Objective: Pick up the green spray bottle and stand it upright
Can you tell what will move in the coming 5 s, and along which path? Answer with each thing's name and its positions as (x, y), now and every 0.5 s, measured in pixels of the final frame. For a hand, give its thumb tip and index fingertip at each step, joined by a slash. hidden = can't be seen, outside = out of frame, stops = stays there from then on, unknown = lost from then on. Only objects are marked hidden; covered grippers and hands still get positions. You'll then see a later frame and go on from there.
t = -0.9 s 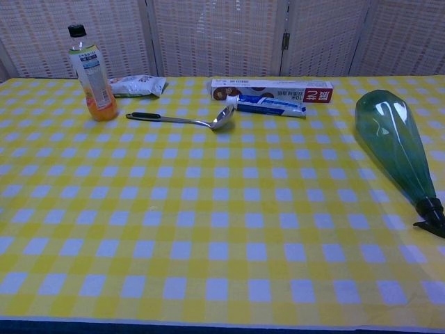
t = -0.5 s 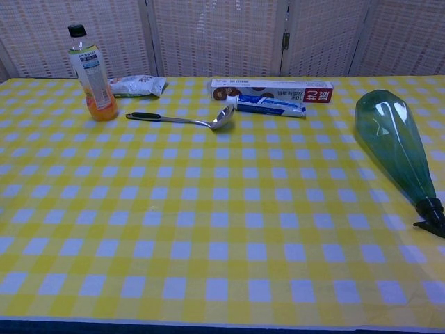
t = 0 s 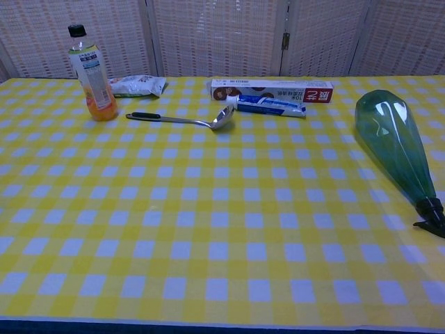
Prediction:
green spray bottle: (399, 152) (399, 152) (399, 152) (398, 152) (395, 148) (392, 145) (393, 145) (393, 145) (388, 140) (376, 121) (376, 104)
right robot hand: outside (444, 188)/(412, 140) (440, 199)/(390, 154) (424, 203)/(369, 160) (384, 191)/(333, 150) (361, 177)/(311, 136) (374, 176)/(327, 135) (374, 175)/(343, 147) (361, 163)/(347, 143) (355, 115)/(351, 92) (378, 61)/(385, 38)

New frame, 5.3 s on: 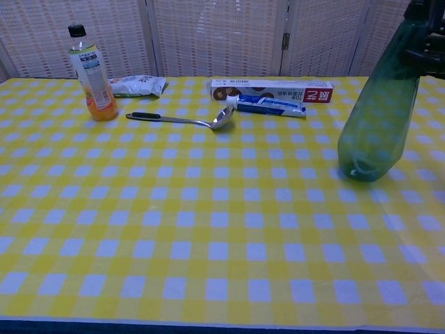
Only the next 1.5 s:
green spray bottle: (384, 104) (380, 111) (389, 113) (394, 113)
right robot hand: (400, 55)/(409, 35) (394, 72)/(400, 47) (395, 84)/(395, 50) outside

